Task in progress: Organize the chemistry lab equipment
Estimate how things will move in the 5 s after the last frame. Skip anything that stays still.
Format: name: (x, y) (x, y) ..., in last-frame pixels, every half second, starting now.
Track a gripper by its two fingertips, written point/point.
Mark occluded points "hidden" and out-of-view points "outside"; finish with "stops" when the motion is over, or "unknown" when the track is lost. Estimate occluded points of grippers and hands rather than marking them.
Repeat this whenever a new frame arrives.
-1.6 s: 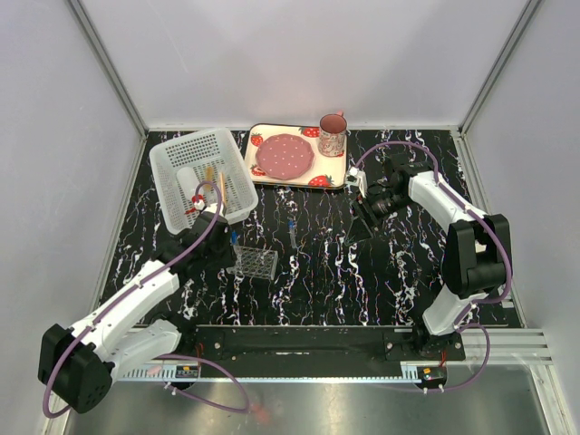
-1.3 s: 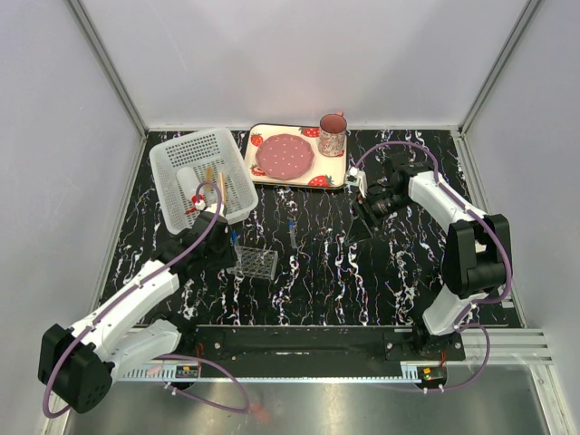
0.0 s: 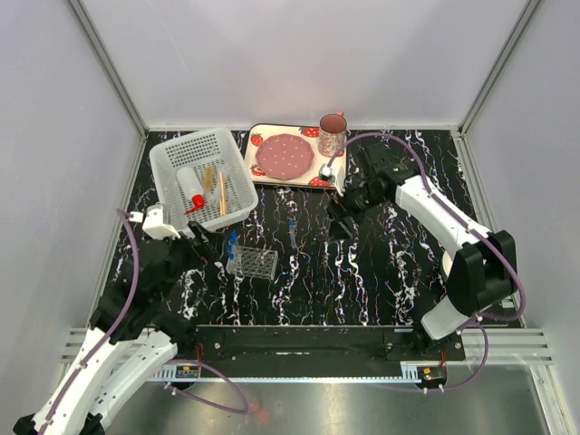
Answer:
blue-capped test tube: (293, 234) (293, 234) (293, 234) (292, 233) (298, 227) (304, 232) (305, 243) (303, 248) (286, 250) (256, 247) hidden
robot's left gripper: (195, 240)/(223, 234) (192, 250)/(219, 242) (191, 251)/(218, 243) (194, 251)/(220, 244) (229, 248)/(249, 242) (271, 239)/(283, 229) (294, 239)/(298, 235) (295, 238)/(297, 236) (292, 242)/(293, 242) (252, 239)/(254, 239) (240, 238)/(242, 238)
robot's right gripper: (327, 239)/(336, 220) (292, 246)/(307, 233) (291, 242)/(301, 234) (298, 238)/(301, 236) (309, 238)/(310, 237) (309, 239)/(310, 237) (308, 247)/(308, 245) (306, 252)/(306, 250) (305, 256)/(304, 248) (332, 239)/(338, 218) (349, 237)/(358, 218)

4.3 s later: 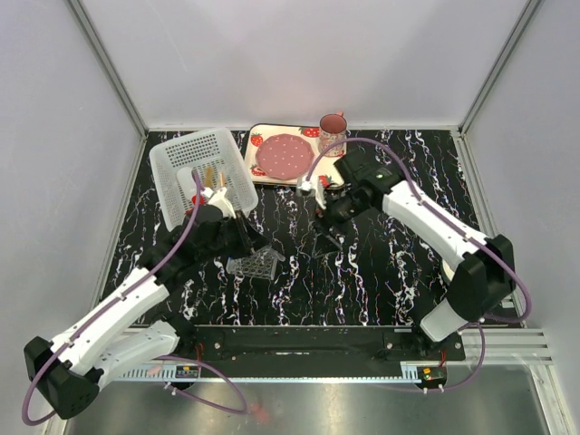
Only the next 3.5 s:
blue-capped test tube: (271, 252) hidden hidden hidden hidden hidden hidden (243, 251)
robot's left gripper: (267, 242)/(269, 242) (241, 239)/(243, 240) (243, 232)/(245, 232) (243, 233)/(245, 234) (243, 235)/(245, 235) (243, 237)/(245, 237) (240, 238)/(246, 239) (216, 226)/(244, 225)
robot's right gripper: (314, 254)/(316, 233) (347, 239)/(356, 219) (349, 237)/(357, 218) (349, 237)/(357, 218) (350, 238)/(358, 219) (350, 238)/(357, 219) (350, 239)/(357, 220) (354, 235)/(364, 217)

